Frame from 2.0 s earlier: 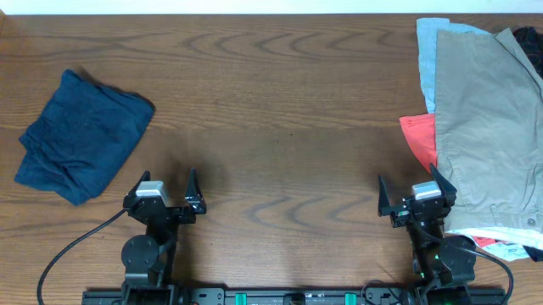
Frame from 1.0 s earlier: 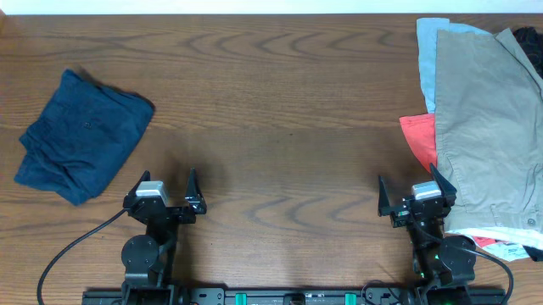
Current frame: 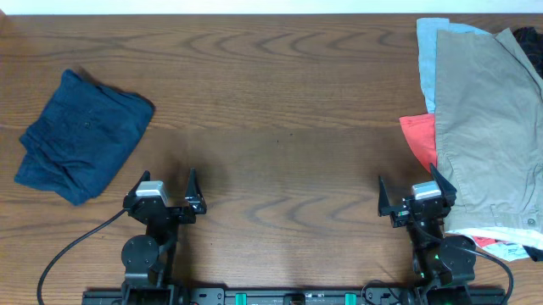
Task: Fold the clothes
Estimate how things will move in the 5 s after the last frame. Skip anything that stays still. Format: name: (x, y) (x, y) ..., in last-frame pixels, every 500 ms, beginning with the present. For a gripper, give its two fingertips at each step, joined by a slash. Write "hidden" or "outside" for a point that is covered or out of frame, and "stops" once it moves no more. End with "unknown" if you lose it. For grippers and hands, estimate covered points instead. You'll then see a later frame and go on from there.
khaki shorts: (492, 134) (492, 134) (492, 134) (492, 134) (492, 134) (492, 134) (492, 134) (492, 134) (491, 132) (472, 130) (406, 161)
light blue garment: (454, 61) (454, 61) (454, 61) (454, 61) (454, 61) (454, 61) (454, 61) (454, 61) (454, 61) (451, 62) (442, 67)
robot's left gripper: (149, 173)/(193, 172) (149, 173)/(193, 172) (159, 187)/(200, 185) (158, 197)/(201, 192) (168, 199)/(209, 193) stops
robot's right gripper: (380, 176)/(427, 165) (380, 176)/(427, 165) (386, 179)/(432, 173) (391, 172)/(438, 168) (407, 176)/(451, 181) (435, 191)/(463, 197) (440, 193)/(459, 197) (443, 198)/(453, 201) (447, 202)/(447, 202) (390, 131)/(390, 131) (290, 138)/(292, 137)

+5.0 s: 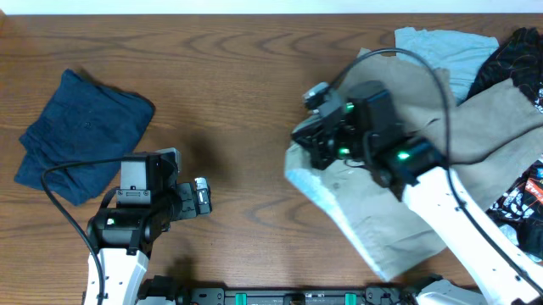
khaki shorts: (406, 161) (394, 158) (394, 158) (394, 158) (394, 158) (394, 158) (382, 154) (351, 147) (321, 139) (298, 131) (296, 129)
robot's left gripper: (168, 196)/(209, 190) (180, 186)/(218, 179) (231, 178)/(263, 178) (263, 177)/(290, 179) (266, 175)/(267, 174) (206, 110)/(208, 109) (233, 157)/(263, 155) (271, 168)/(285, 169) (230, 130)/(231, 130) (173, 137)/(210, 122) (194, 208)/(233, 195)
robot's right gripper: (290, 138)/(292, 137) (328, 151)/(368, 142) (377, 158)/(421, 161) (379, 160)/(423, 163) (383, 160)/(429, 162) (385, 160)/(430, 162) (385, 160)/(431, 163) (385, 161)/(431, 164) (387, 161)/(433, 163) (387, 156)/(433, 159) (402, 153)/(449, 162)

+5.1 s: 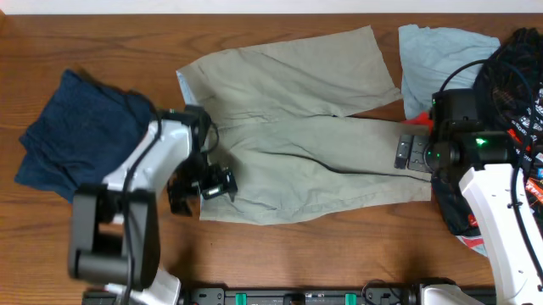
khaki shorts: (295, 129) (295, 129) (294, 129) (289, 134) (284, 139) (279, 144) (279, 144) (277, 141) (270, 129) (273, 138) (273, 138)
robot's left gripper: (193, 216)/(232, 201) (203, 236)/(234, 214) (200, 219)/(212, 211) (198, 214)/(199, 213) (193, 219)/(194, 218) (182, 222)/(183, 221) stops
robot's right gripper: (405, 153)/(452, 162) (405, 161)/(450, 178) (398, 167)/(441, 186) (382, 194)/(421, 215) (378, 190)/(411, 208) (387, 173)/(416, 185) (384, 190)/(408, 199) (393, 192)/(393, 192) (402, 147)/(407, 148) (383, 191)/(413, 203) (372, 202)/(394, 214)

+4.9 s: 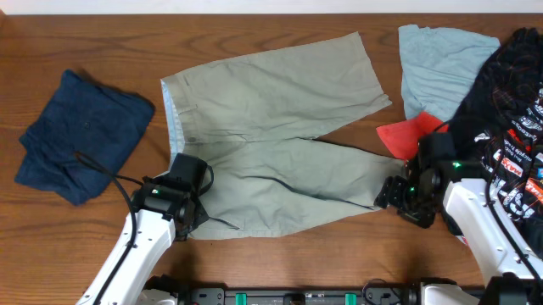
khaki shorts: (273, 138) (273, 138) (275, 138) (281, 138) (293, 137) (305, 136) (285, 133) (268, 136) stops
robot's left gripper: (181, 223)/(182, 222) (181, 223)/(182, 222) (183, 227)/(184, 226) (196, 206)/(197, 205) (204, 224)/(206, 224) (181, 182)/(182, 182) (172, 154)/(172, 153) (150, 169)/(172, 142) (151, 190)/(179, 163) (154, 188)/(184, 161) (154, 187)/(184, 161)
robot's right gripper: (376, 202)/(400, 215) (370, 207)/(376, 211) (376, 216)/(376, 216) (410, 168)/(410, 168) (439, 146)/(439, 146) (409, 77)/(409, 77) (360, 58)/(360, 58) (316, 71)/(351, 68) (337, 94)/(374, 94) (343, 74)/(374, 72) (336, 78)/(357, 75)

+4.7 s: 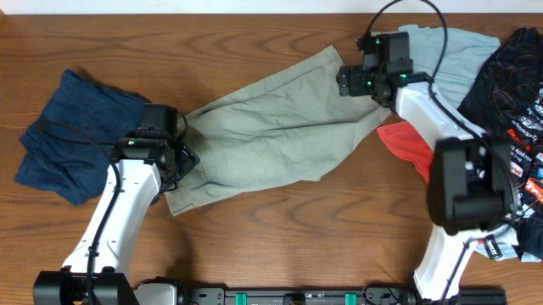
khaki shorts: (268, 136) (269, 134) (270, 132) (270, 121) (270, 114) (270, 115) (268, 118) (264, 126) (259, 136) (251, 150) (252, 156)
robot's left gripper: (154, 187)/(184, 161) (154, 187)/(184, 161) (154, 187)/(184, 161) (154, 187)/(184, 161) (154, 190)/(185, 163) (161, 193)/(191, 166) (181, 192)/(206, 168) (195, 186)/(196, 185) (186, 205)/(187, 204) (182, 198)/(183, 197) (183, 172)/(184, 171)
robot's right gripper: (337, 76)/(367, 73) (334, 77)/(348, 75) (340, 70)/(340, 70) (329, 10)/(329, 10) (317, 41)/(351, 34) (333, 77)/(368, 70) (339, 95)/(370, 89) (341, 101)/(370, 95) (336, 105)/(336, 105) (269, 158)/(269, 158) (230, 205)/(230, 205)

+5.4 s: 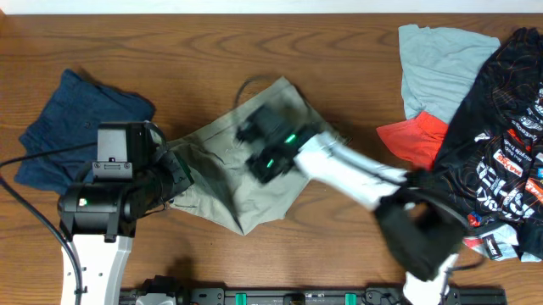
khaki shorts: (251, 159) (254, 158) (265, 154) (262, 154) (264, 155) (267, 156) (272, 155) (280, 154) (287, 154) (295, 153) (297, 152)
robot's left gripper: (185, 171)/(186, 171) (196, 164)/(197, 163) (245, 149)/(246, 149) (288, 144)/(289, 144) (292, 137)/(297, 136) (279, 128)/(292, 125) (240, 150)/(254, 145) (231, 157)/(245, 152) (227, 158)/(242, 153) (229, 142)/(248, 136) (234, 105)/(254, 101)
robot's right gripper: (254, 168)/(257, 166) (319, 125)/(321, 125) (323, 139)/(324, 139) (318, 147)/(319, 146) (315, 150)/(320, 149) (341, 144)/(353, 142) (316, 145)/(329, 142) (296, 167)/(296, 167) (325, 126)/(325, 126) (345, 157)/(367, 149) (339, 131)/(368, 127)

